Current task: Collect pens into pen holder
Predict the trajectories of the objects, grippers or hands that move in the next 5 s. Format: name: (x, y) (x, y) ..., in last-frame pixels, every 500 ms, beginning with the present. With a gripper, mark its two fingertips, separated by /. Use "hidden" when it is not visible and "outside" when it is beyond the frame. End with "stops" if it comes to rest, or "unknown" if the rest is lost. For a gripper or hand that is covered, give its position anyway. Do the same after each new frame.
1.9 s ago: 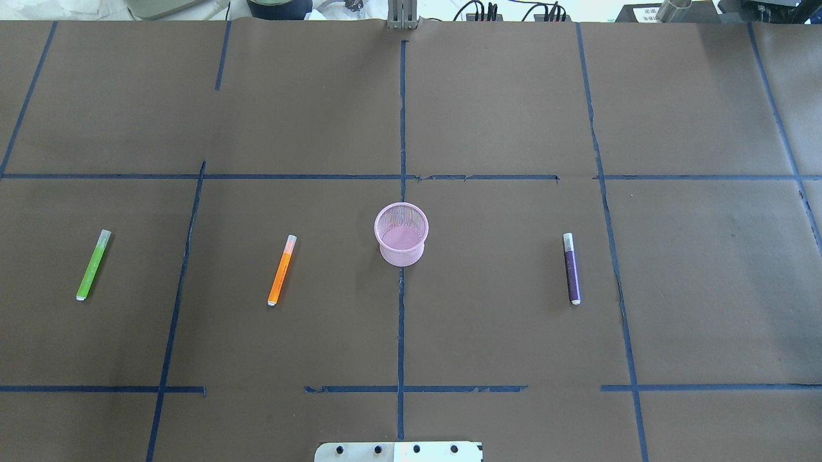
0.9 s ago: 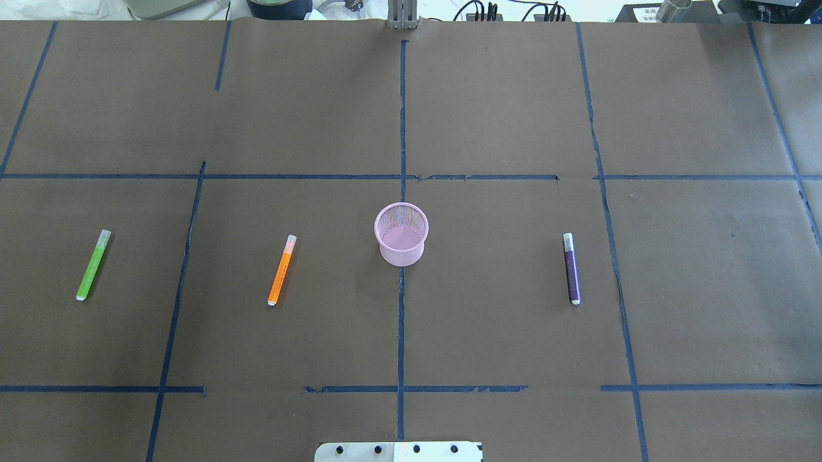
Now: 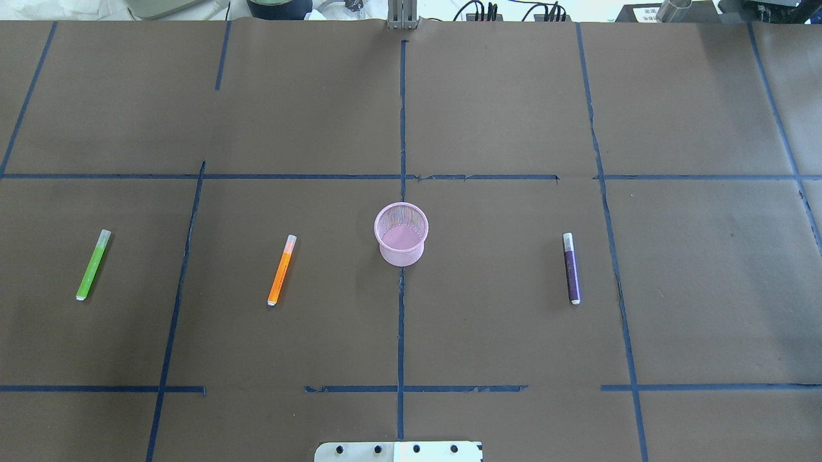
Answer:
green pen: (92, 266) (92, 266) (92, 266) (92, 266) (92, 266) (92, 265) (126, 237) (230, 196) (327, 172) (380, 187) (411, 209)
robot's left gripper: outside outside/(27, 232) (48, 246)/(93, 251) (70, 253)/(110, 260) (81, 258)/(105, 262) (87, 260)/(99, 262) (120, 236)/(128, 238) (220, 176)/(228, 179) (339, 169)/(349, 171) (397, 182)/(407, 185) (405, 193)/(414, 196)

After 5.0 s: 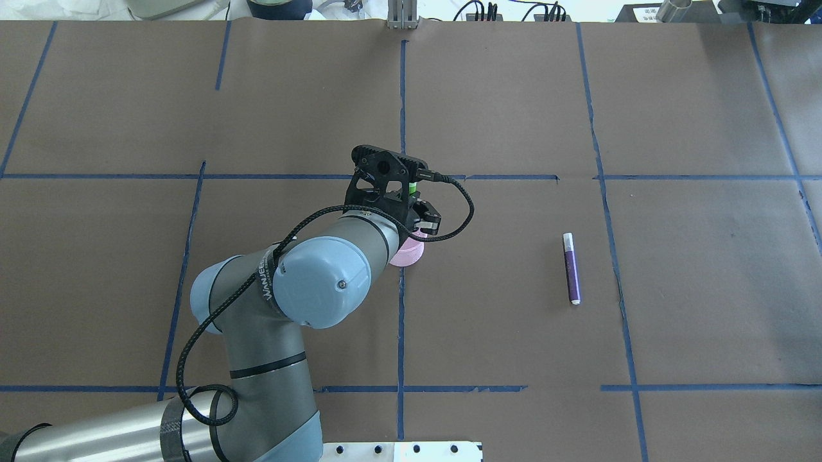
green pen: (411, 209) (411, 210) hidden (407, 226) stops
robot's left gripper: (404, 194)/(414, 197) (397, 192)/(425, 201) (384, 188)/(435, 203) (351, 153)/(402, 164) (250, 141)/(297, 148) (215, 137)/(262, 143) stops

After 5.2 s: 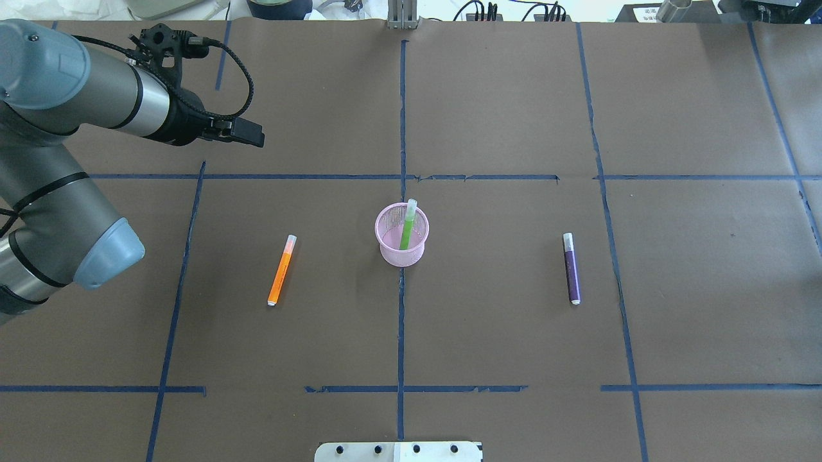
yellow pen: hidden hidden (807, 185) (693, 187) (569, 190) (446, 192) (416, 201) (408, 212) (401, 222) stops
robot's left gripper: (213, 135)/(260, 141) (212, 133)/(259, 139) (211, 131)/(258, 137) (211, 131)/(258, 137) (213, 131)/(260, 137) (214, 132)/(261, 138) (215, 132)/(262, 138) (216, 132)/(263, 138) (215, 134)/(262, 140) (219, 162)/(265, 168) (246, 221)/(293, 227)
robot's right gripper: outside outside (799, 186)/(806, 183) (680, 140)/(686, 138) (535, 131)/(542, 130) (424, 185)/(433, 184) (405, 194)/(415, 193) (402, 198)/(420, 196) (391, 203)/(442, 198) (444, 203)/(491, 198) (541, 173)/(583, 173)

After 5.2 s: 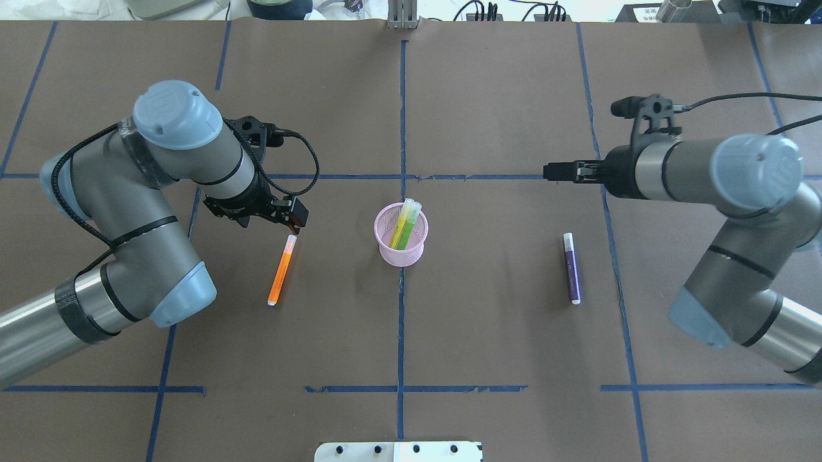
orange pen: (281, 269) (281, 269) (281, 269) (281, 269) (288, 253) (296, 235) (314, 204) (376, 184) (390, 203) hidden (387, 227)
robot's left gripper: (253, 236)/(300, 242) (262, 245)/(305, 252) (265, 249)/(297, 255) (270, 258)/(295, 264) (274, 263)/(293, 267) (287, 249)/(296, 250) (319, 180)/(329, 182) (372, 176)/(381, 177) (387, 190)/(397, 191) (389, 200)/(418, 204) (366, 178)/(419, 183)
robot's right gripper: (578, 166)/(619, 169) (637, 154)/(677, 163) (645, 153)/(685, 163) (645, 153)/(684, 162) (646, 152)/(684, 161) (650, 148)/(689, 158) stops

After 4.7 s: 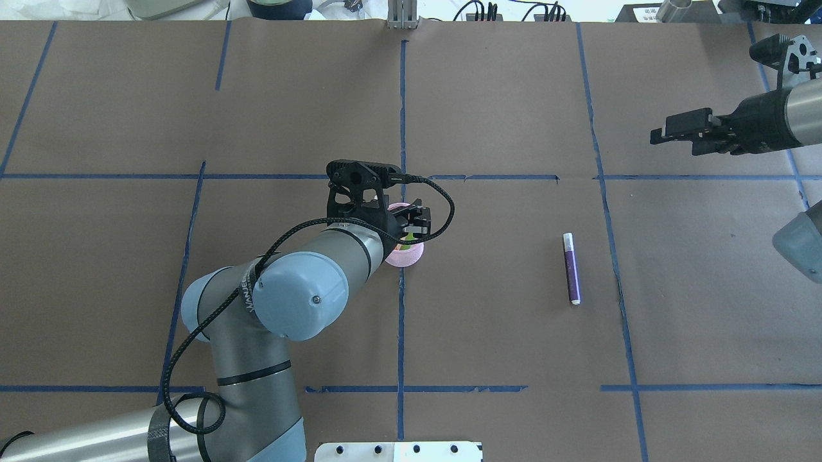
purple pen: (572, 268) (572, 268) (572, 268) (572, 268) (572, 268) (572, 268) (572, 268) (567, 263) (536, 236) (471, 206) (430, 193)
robot's left gripper: (384, 197)/(426, 203) (343, 166)/(395, 170) (249, 143)/(298, 142) (216, 142)/(264, 142) (206, 147)/(254, 146) stops
robot's right gripper: (652, 140)/(691, 150) (651, 150)/(691, 161) (613, 176)/(656, 186) (558, 224)/(606, 228) (552, 262)/(598, 259) (547, 265)/(585, 263) (554, 267)/(578, 265) (560, 260)/(568, 259) (529, 230)/(538, 229) (464, 194)/(474, 193) (424, 188)/(434, 189)

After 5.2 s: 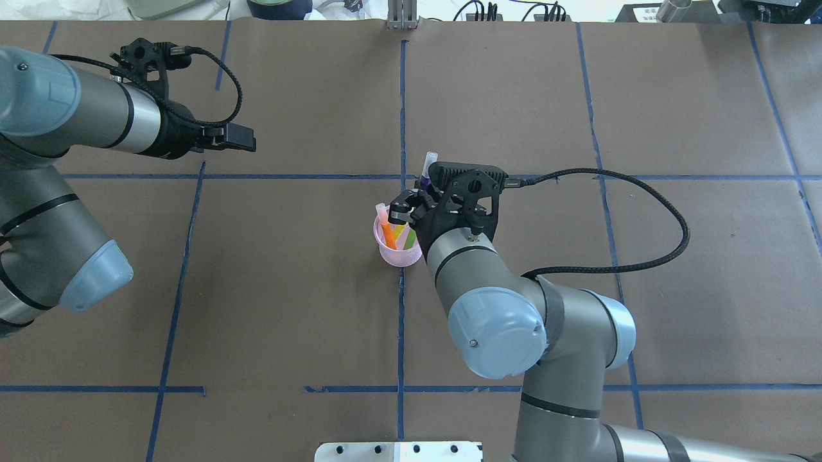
purple pen: (420, 191) (413, 194) (403, 207) (393, 225) stops
robot's left gripper: (204, 146)/(253, 145) (205, 146)/(253, 146) (205, 146)/(253, 146) (196, 147)/(244, 147) (126, 145)/(175, 158) (6, 132)/(55, 149) outside outside outside outside outside
robot's right gripper: (418, 187)/(428, 187) (407, 189)/(417, 190) (396, 197)/(422, 198) (386, 196)/(442, 196) (483, 165)/(535, 158) (632, 127)/(683, 117) (748, 119)/(798, 113) outside outside outside outside

